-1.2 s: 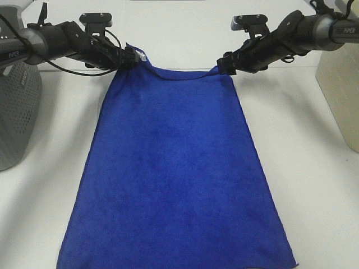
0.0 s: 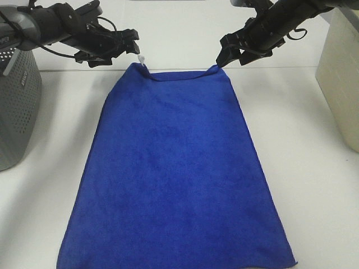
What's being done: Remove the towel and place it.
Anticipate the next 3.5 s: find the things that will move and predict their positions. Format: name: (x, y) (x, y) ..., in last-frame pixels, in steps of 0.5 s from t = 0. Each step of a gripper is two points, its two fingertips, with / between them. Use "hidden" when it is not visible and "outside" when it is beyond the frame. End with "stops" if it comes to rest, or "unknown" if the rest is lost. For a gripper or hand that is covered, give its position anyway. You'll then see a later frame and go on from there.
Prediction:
left gripper: (139, 52)/(110, 63) (121, 39)/(90, 52) (96, 21)/(58, 27) (76, 7)/(31, 8) outside outside outside outside

